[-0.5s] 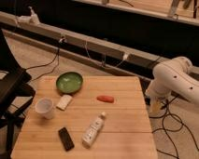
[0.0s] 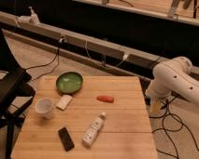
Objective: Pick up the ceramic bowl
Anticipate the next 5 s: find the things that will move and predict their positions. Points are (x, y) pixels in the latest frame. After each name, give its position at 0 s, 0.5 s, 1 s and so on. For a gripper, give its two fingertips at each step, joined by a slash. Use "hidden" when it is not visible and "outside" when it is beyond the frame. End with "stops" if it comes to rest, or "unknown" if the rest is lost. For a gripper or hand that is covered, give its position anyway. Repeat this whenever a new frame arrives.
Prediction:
robot's right gripper: (153, 112)/(148, 93) (153, 112)/(148, 93) (153, 112)/(148, 93) (153, 112)/(148, 93) (153, 107)/(150, 94) (153, 107)/(149, 94) (148, 106)/(145, 93) (150, 106)/(146, 93) (149, 105)/(145, 93) (143, 104)/(139, 92) (145, 105)/(141, 92)

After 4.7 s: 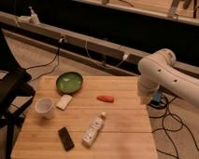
robot's right gripper: (144, 105)/(140, 92) (141, 104)/(137, 91) (143, 104)/(138, 91) (141, 103)/(135, 91) (144, 103)/(139, 91) (136, 103)/(131, 90) (131, 102)/(123, 82) (114, 98)/(108, 82) (111, 92)/(107, 81) (110, 94)/(105, 83) (104, 93)/(99, 82)

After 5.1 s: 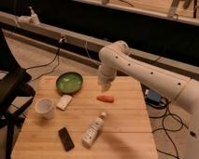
robot's right gripper: (104, 93)/(99, 82) (103, 95)/(96, 77) (95, 95)/(88, 77) (84, 92)/(80, 81) (83, 92)/(79, 82) (77, 93)/(73, 83) (79, 92)/(75, 81) (76, 91)/(73, 80) (75, 92)/(72, 82) (75, 92)/(72, 83) (77, 95)/(71, 79)

